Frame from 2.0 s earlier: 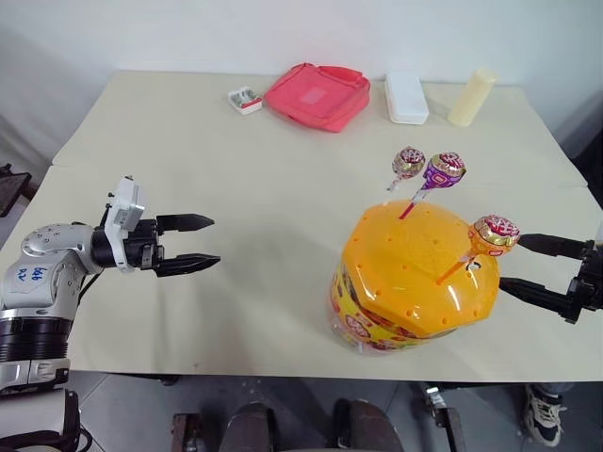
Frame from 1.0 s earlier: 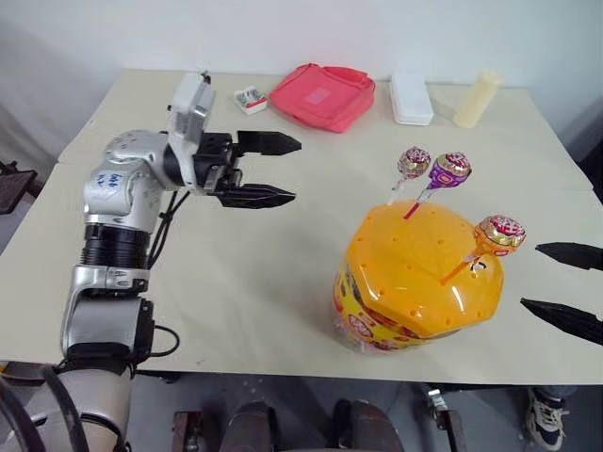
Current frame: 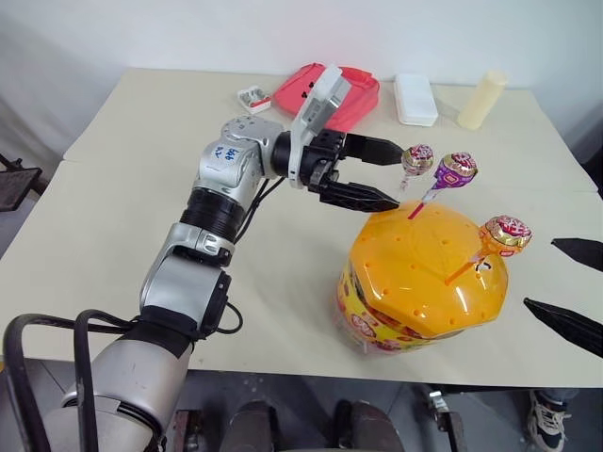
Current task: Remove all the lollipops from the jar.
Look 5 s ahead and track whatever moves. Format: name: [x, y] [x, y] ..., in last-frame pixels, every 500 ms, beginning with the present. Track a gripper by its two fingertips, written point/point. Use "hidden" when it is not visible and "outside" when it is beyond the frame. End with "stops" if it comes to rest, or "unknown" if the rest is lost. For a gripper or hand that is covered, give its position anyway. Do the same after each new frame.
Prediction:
pink and white lollipop: [414, 168] [417, 167] [429, 110] [277, 168] [155, 207] [102, 195] hidden [86, 186] stops
purple lollipop: [449, 177] [449, 177] [444, 169] [446, 170] [448, 170] [448, 170] [448, 170] [448, 170] [448, 170] [473, 69] [326, 47]
orange lollipop: [498, 242] [498, 242] [481, 239] [484, 236] [485, 234] [485, 234] [485, 234] [485, 234] [485, 234] [477, 229] [472, 228]
left gripper: [406, 155]/[400, 204] [412, 172]/[413, 198] [425, 137]/[424, 145] [276, 183]/[277, 191] [177, 212]/[179, 220] [210, 172]/[215, 179] [317, 143]/[317, 191] [405, 147]/[386, 210] [441, 161]/[431, 207] [472, 92]/[470, 107] [329, 72]/[331, 76]
right gripper: [551, 241]/[523, 300] [553, 237]/[524, 298] [557, 227]/[535, 299] [543, 211]/[526, 278] [525, 198]/[513, 258] [521, 198]/[509, 256] [528, 197]/[513, 256] [538, 199]/[520, 262] [546, 202]/[524, 266] [551, 198]/[525, 261] [548, 185]/[530, 255]

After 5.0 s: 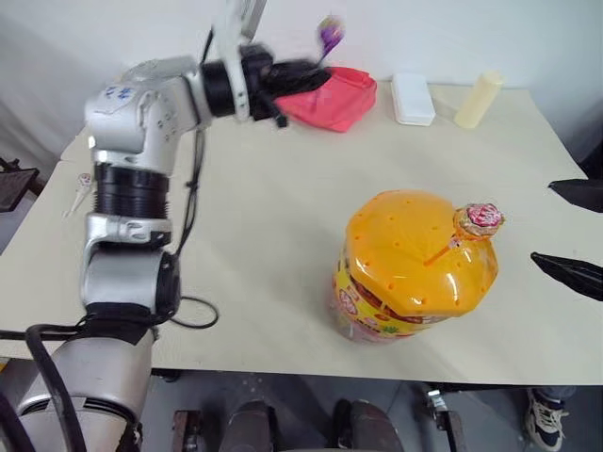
purple lollipop: [326, 47] [202, 190] [162, 230] [154, 238] [154, 238] hidden [157, 238] [157, 238] [157, 238] hidden hidden
orange lollipop: [472, 228] [472, 222] [469, 220] [463, 219] [460, 218] [468, 219] [468, 219] [463, 235] [451, 161] [316, 125] [221, 206]
left gripper: [329, 72]/[331, 76] [205, 193]/[207, 200] [165, 220]/[170, 233] [210, 186]/[216, 208] [306, 166]/[300, 221] [383, 176]/[353, 251] [463, 202]/[426, 277] [474, 256]/[464, 270] [465, 186]/[461, 197] [320, 138]/[318, 143] [224, 213]/[222, 219]
right gripper: [548, 185]/[530, 255] [523, 186]/[513, 249] [513, 187]/[504, 246] [517, 190]/[508, 251] [524, 200]/[512, 268] [531, 220]/[520, 290] [541, 244]/[532, 314] [546, 239]/[532, 308] [556, 224]/[546, 303] [540, 217]/[531, 289] [526, 210]/[521, 276]

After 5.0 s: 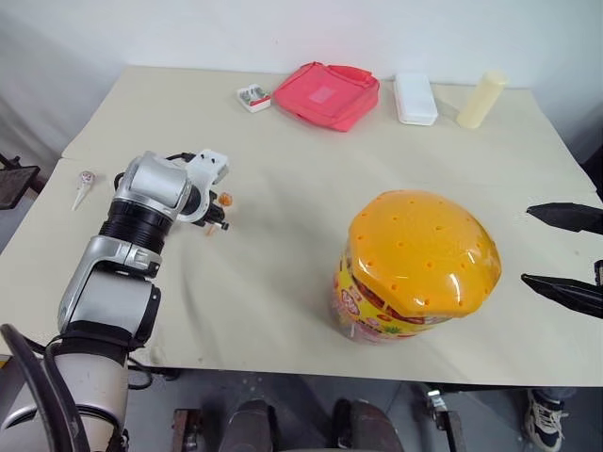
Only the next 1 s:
left gripper: [224, 213]/[222, 219] [225, 202]/[231, 211] [255, 169]/[275, 204]
right gripper: [526, 210]/[521, 276] [522, 202]/[516, 266] [529, 205]/[525, 262]

